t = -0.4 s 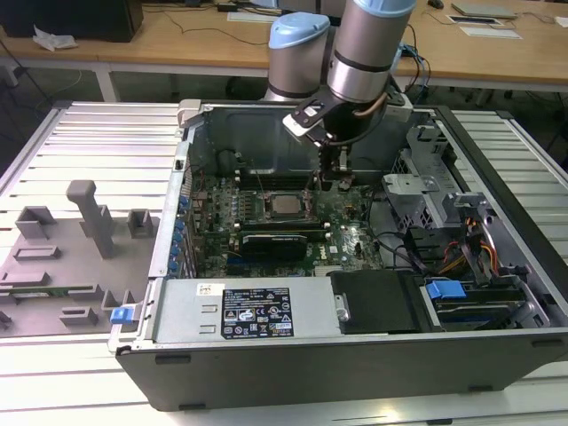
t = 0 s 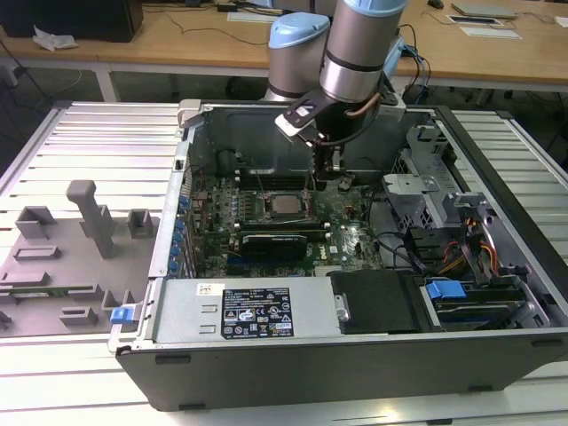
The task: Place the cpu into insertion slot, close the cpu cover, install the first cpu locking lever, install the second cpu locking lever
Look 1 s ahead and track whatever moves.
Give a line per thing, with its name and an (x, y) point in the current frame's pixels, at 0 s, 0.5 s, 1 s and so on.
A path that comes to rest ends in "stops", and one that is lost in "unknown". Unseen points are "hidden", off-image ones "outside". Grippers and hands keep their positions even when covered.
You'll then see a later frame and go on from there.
metal CPU socket cover: (306, 191) (301, 194) (290, 202)

